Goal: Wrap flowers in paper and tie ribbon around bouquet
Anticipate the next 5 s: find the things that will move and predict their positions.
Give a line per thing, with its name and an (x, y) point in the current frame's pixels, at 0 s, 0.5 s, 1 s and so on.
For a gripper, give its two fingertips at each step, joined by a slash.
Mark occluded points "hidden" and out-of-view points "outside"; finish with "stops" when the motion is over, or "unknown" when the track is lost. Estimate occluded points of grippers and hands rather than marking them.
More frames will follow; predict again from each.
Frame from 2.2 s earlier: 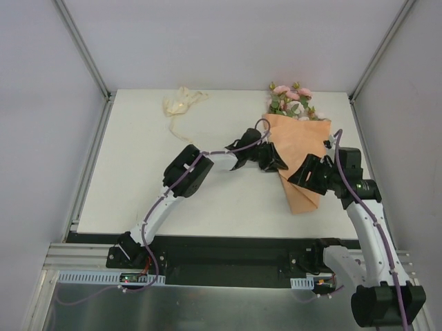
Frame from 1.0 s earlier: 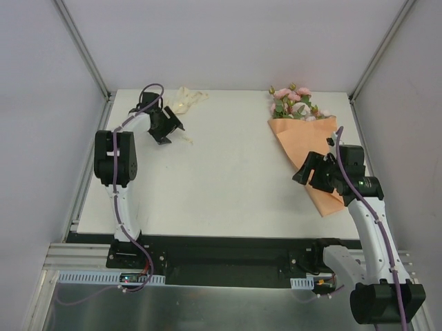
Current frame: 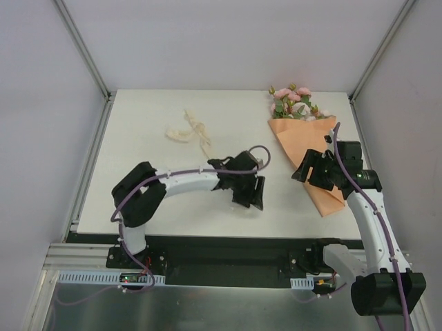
cream ribbon: (200, 143) (230, 178) (229, 178) (227, 176) (225, 173) (217, 169) (212, 169) (212, 180) (212, 183) (218, 184) (218, 184)
robot's left gripper: (247, 203)/(259, 205) (199, 167)/(214, 158) (191, 160)/(207, 154) (184, 155)/(196, 147) (192, 145)/(192, 145) (120, 105)/(120, 105) (117, 143)/(117, 143) (105, 152)/(106, 150) (131, 142)/(145, 125) (254, 154)/(267, 146) (284, 159)/(298, 150)
robot's right gripper: (293, 177)/(310, 182) (267, 189)/(283, 190) (263, 196)/(275, 194) (270, 198)/(271, 198) (273, 193)/(273, 193) (318, 168)/(318, 168) (320, 180)/(320, 180) (316, 182)/(316, 182) (312, 193)/(312, 193) (314, 196)/(314, 196) (314, 202)/(314, 202)

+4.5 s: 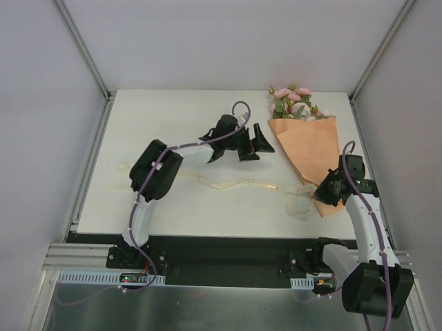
paper-wrapped flower bouquet: (308, 145) (308, 145) (308, 145) (305, 144) (290, 140) (275, 136) (257, 141) (246, 150) (245, 153) stops
cream ribbon: (218, 184) (218, 184) (218, 185) (218, 185) (217, 185) (217, 185) (219, 181) (220, 176) stops
robot's left gripper: (260, 156)/(273, 148) (283, 160)/(297, 151) (295, 164)/(305, 153) (301, 158)/(305, 154) (289, 147)/(289, 147) (264, 137)/(264, 137) (245, 148)/(245, 148) (233, 160)/(234, 159) (206, 165)/(213, 160) (130, 183)/(146, 168) (137, 193)/(141, 191)
robot's right gripper: (314, 197)/(314, 197) (314, 202)/(314, 202) (315, 202)/(315, 202) (315, 204)/(315, 204) (315, 207)/(315, 207) (312, 209)/(312, 209) (326, 172)/(326, 172) (312, 158)/(312, 158) (306, 158)/(306, 158) (299, 162)/(299, 162) (296, 158)/(296, 158)

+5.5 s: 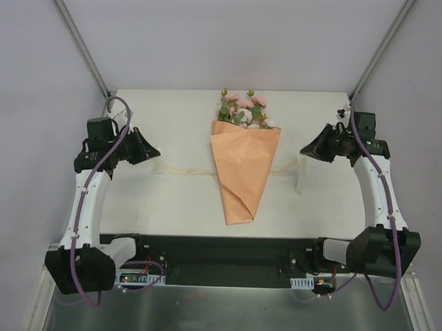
cream ribbon: (229, 174) (238, 170) (245, 162) (252, 156) (254, 153) (229, 160) (218, 171) (218, 169) stops
robot's left gripper: (159, 152)/(160, 152) (174, 138)/(174, 138) (191, 120)/(191, 120) (202, 106)/(202, 106) (225, 104)/(225, 104) (200, 131)/(200, 131) (197, 158)/(197, 158) (221, 131)/(221, 131) (242, 122)/(242, 122) (246, 130)/(246, 130) (251, 136)/(252, 135)
robot's right gripper: (301, 152)/(301, 152) (308, 138)/(308, 138) (311, 128)/(311, 128) (303, 126)/(303, 126) (301, 123)/(301, 123) (241, 125)/(241, 125) (188, 144)/(188, 144) (214, 159)/(222, 162) (257, 179)/(268, 175) (253, 179)/(263, 172) (258, 173)/(259, 172)

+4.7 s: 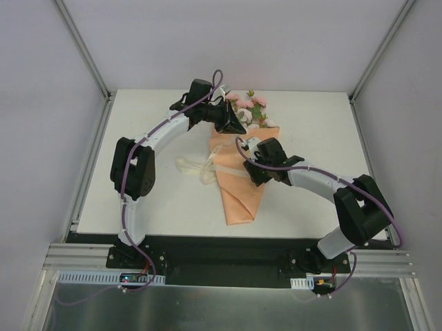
cream ribbon: (217, 166) (218, 166) (220, 167) (221, 170) (222, 170) (223, 170) (225, 169) (226, 168) (225, 169) (228, 171) (231, 162)
robot's left gripper: (247, 131)/(247, 131) (258, 141)/(258, 141) (259, 163)/(259, 163) (250, 176)/(256, 176) (220, 155)/(229, 154) (187, 176)/(201, 172) (187, 172)/(202, 166) (194, 166)/(194, 166) (186, 152)/(191, 152) (188, 163)/(199, 163) (180, 145)/(180, 145)
robot's right gripper: (252, 179)/(261, 173) (258, 170)/(258, 170) (260, 169)/(260, 169) (260, 168)/(260, 168) (258, 166)/(258, 166) (254, 155)/(262, 153) (252, 169)/(263, 166) (258, 176)/(261, 175) (267, 179)/(267, 179) (268, 177)/(268, 177) (281, 168)/(281, 168)

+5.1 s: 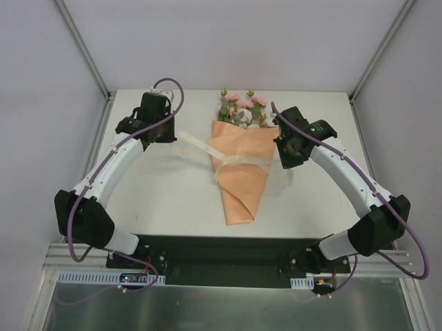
paper-wrapped flower bouquet: (244, 153) (244, 153) (244, 153) (244, 153) (241, 152) (236, 149) (235, 153) (236, 156) stops
cream ribbon: (231, 159) (233, 168) (231, 172) (230, 174) (224, 176) (216, 178) (218, 184) (220, 187) (225, 182) (233, 181) (229, 182)
robot's left gripper: (174, 138)/(174, 138) (170, 156)/(170, 156) (171, 170)/(171, 169) (168, 175)/(168, 175) (157, 171)/(157, 171) (109, 182)/(109, 182) (104, 191)/(104, 191) (102, 198)/(102, 197) (114, 165)/(114, 165) (140, 157)/(140, 157) (142, 168)/(161, 160)
robot's right gripper: (288, 167)/(288, 167) (303, 170)/(303, 170) (297, 174)/(297, 174) (295, 175)/(295, 175) (296, 172)/(296, 172) (316, 182)/(316, 182) (331, 185)/(331, 185) (336, 186)/(336, 186) (340, 180)/(340, 180) (336, 177)/(336, 177) (327, 176)/(327, 176)

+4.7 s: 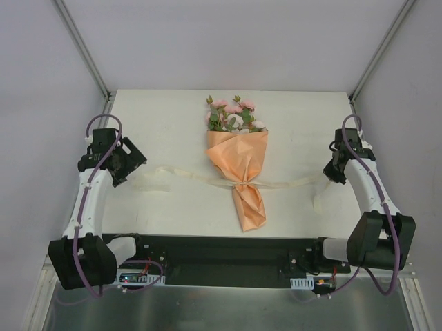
robot's left gripper: (126, 177)/(144, 162) (169, 168)/(187, 175) (183, 164)/(193, 178) (187, 174)/(188, 176) (204, 178)/(204, 178) (239, 173)/(239, 173) (234, 189)/(234, 189) (231, 195)/(231, 195) (231, 195)/(231, 195) (231, 196)/(231, 196) (233, 177)/(233, 177)
robot's right gripper: (332, 179)/(332, 179) (323, 176)/(323, 176) (319, 173)/(319, 173) (317, 172)/(317, 172) (311, 172)/(311, 172) (286, 168)/(286, 168) (253, 153)/(253, 153) (210, 168)/(210, 168) (200, 186)/(200, 186) (201, 175)/(213, 172) (240, 194)/(252, 184)

